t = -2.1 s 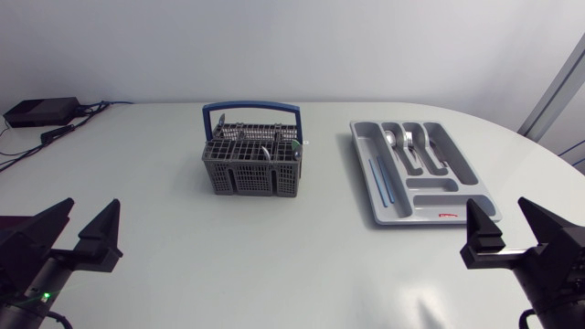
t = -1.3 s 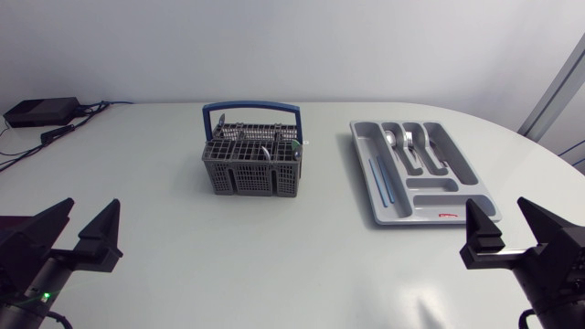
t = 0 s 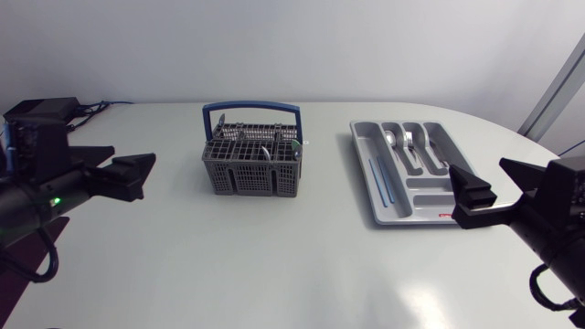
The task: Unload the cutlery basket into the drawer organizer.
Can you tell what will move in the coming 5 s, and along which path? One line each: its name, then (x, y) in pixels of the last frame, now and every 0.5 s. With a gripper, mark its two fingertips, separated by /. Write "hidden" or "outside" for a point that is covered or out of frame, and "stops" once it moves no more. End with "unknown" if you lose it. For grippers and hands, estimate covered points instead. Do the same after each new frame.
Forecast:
white plastic spoon: (268, 164) (268, 164) (268, 164) (268, 164) (268, 164) (268, 164) (268, 164) (268, 164) (265, 161) (260, 154) (252, 135)
robot's left gripper: (119, 157)/(162, 165) (175, 146)/(207, 170) (216, 129)/(237, 165) (259, 125)/(258, 167) (271, 137)/(258, 168) (269, 143)/(262, 153) (266, 148)/(263, 152) (266, 156)/(263, 160) (266, 156)/(264, 158) (258, 143)/(257, 145) (248, 123)/(247, 125)
robot's right gripper: (446, 168)/(499, 163) (420, 180)/(468, 169) (406, 202)/(447, 177) (380, 214)/(412, 180) (374, 223)/(403, 186) (371, 223)/(398, 185) (365, 227)/(390, 188) (338, 209)/(364, 173) (330, 210)/(354, 178) (330, 210)/(354, 177) (330, 199)/(357, 162)

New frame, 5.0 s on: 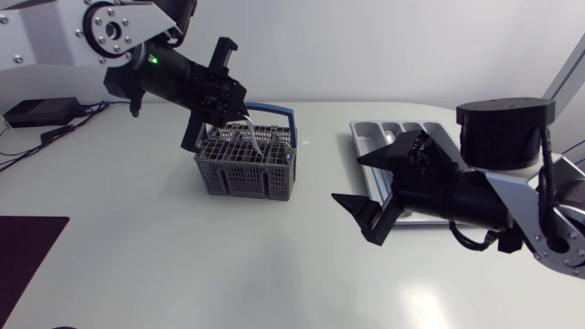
white plastic spoon: (252, 135) (282, 116) (323, 127) (340, 135) (344, 140) (345, 142) (344, 144) (344, 160) (376, 167) (414, 176) (443, 193)
robot's left gripper: (248, 123)/(247, 125) (268, 81)/(269, 83) (308, 125)/(309, 127) (324, 127)/(325, 128) (325, 129)/(327, 130) (325, 132)/(326, 133) (325, 134)/(327, 135) (313, 104)/(339, 114) (276, 83)/(300, 98) (280, 139)/(297, 164) (283, 142)/(298, 168)
robot's right gripper: (330, 199)/(357, 162) (343, 180)/(379, 144) (339, 166)/(374, 134) (333, 154)/(362, 128) (335, 151)/(349, 138) (338, 149)/(345, 141) (336, 148)/(340, 145) (334, 158)/(336, 156) (366, 184)/(367, 182) (417, 184)/(417, 183) (444, 201)/(444, 200)

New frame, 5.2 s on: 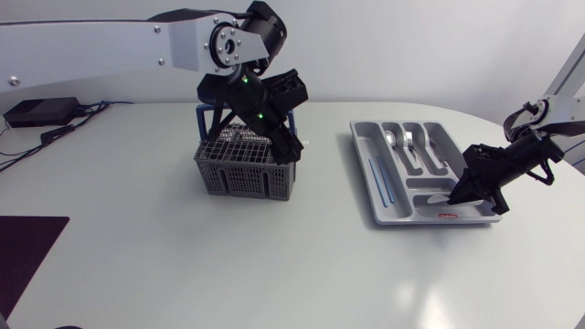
white plastic spoon: (454, 200) (451, 203) (448, 206) stops
robot's left gripper: (283, 141)/(298, 167) (282, 147)/(296, 174) (273, 135)/(291, 164) (278, 134)/(305, 160) (268, 146)/(297, 174) (272, 145)/(298, 166) (281, 158)/(294, 169) (284, 156)/(288, 159) (285, 159)/(286, 159) (290, 146)/(290, 147) (287, 122)/(287, 123)
robot's right gripper: (447, 206)/(447, 206) (445, 214)/(439, 200) (445, 187)/(445, 160) (429, 207)/(435, 176) (425, 220)/(431, 189) (424, 221)/(431, 189) (423, 223)/(430, 190) (423, 225)/(429, 191) (423, 227)/(429, 193) (422, 228)/(429, 194) (409, 225)/(417, 188)

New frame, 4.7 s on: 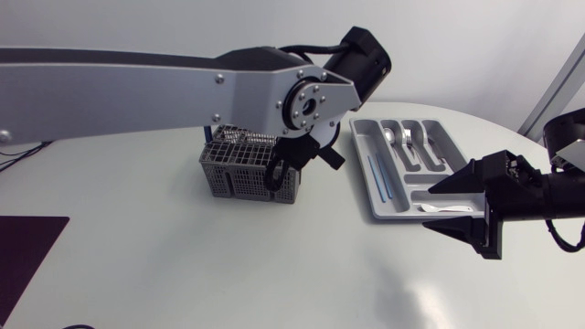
small metal spoon: hidden hidden (321, 156) (333, 161) (340, 165) (343, 167) (345, 169) (351, 174) (388, 181) (420, 188) (436, 197)
robot's left gripper: (290, 134)/(290, 135) (280, 102)/(281, 102) (304, 137)/(305, 137) (323, 147)/(323, 147) (323, 153)/(324, 153) (328, 156)/(328, 156) (330, 158)/(330, 159) (319, 149)/(337, 154) (284, 114)/(317, 123) (279, 120)/(298, 146) (282, 133)/(285, 170)
robot's right gripper: (420, 228)/(427, 193) (399, 209)/(410, 171) (370, 180)/(390, 144) (350, 178)/(368, 152) (341, 180)/(352, 164) (342, 180)/(348, 171) (343, 179)/(345, 176) (341, 186)/(341, 186) (380, 197)/(381, 196) (426, 191)/(426, 190) (439, 201)/(439, 201)

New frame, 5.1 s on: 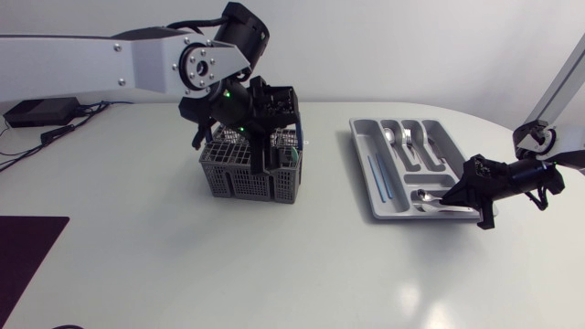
green plastic spoon: (293, 166) (293, 166) (293, 166) hidden (293, 166) (293, 166) hidden hidden (293, 164) (294, 160) (294, 152)
robot's left gripper: (284, 132)/(285, 170) (286, 138)/(281, 176) (290, 139)/(279, 176) (295, 141)/(278, 174) (299, 141)/(283, 165) (297, 147)/(288, 160) (297, 154)/(291, 161) (296, 157)/(292, 161) (293, 156)/(291, 158) (292, 145)/(291, 147) (296, 138)/(294, 141)
robot's right gripper: (439, 205)/(439, 204) (435, 207)/(437, 181) (387, 197)/(394, 167) (346, 193)/(359, 161) (335, 193)/(350, 164) (319, 190)/(336, 161) (317, 197)/(334, 167) (316, 201)/(332, 171) (313, 211)/(329, 179) (312, 211)/(328, 179) (310, 202)/(328, 170)

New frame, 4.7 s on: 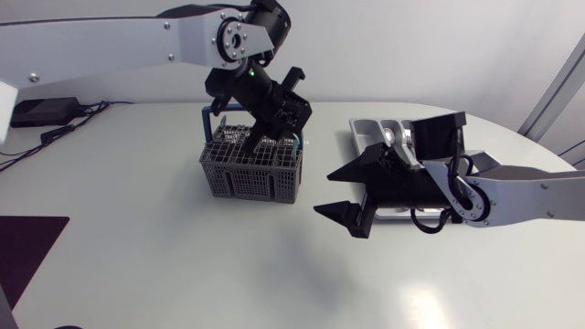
green plastic spoon: (294, 157) (294, 149) (293, 136) (307, 131) (321, 126) (335, 121) (338, 133) (340, 137) (339, 139) (346, 143) (385, 156)
robot's left gripper: (295, 141)/(293, 144) (294, 134)/(292, 136) (291, 124)/(290, 127) (287, 116)/(285, 119) (298, 101)/(299, 104) (314, 106)/(316, 107) (316, 120)/(318, 120) (318, 122)/(320, 123) (319, 127)/(321, 127) (309, 80)/(344, 81) (283, 77)/(320, 88)
robot's right gripper: (312, 211)/(328, 179) (310, 200)/(329, 169) (309, 201)/(327, 169) (309, 200)/(328, 169) (324, 161)/(353, 131) (330, 140)/(360, 115) (325, 137)/(342, 121) (325, 136)/(334, 128) (328, 132)/(330, 130) (335, 136)/(336, 135) (365, 151)/(365, 150)

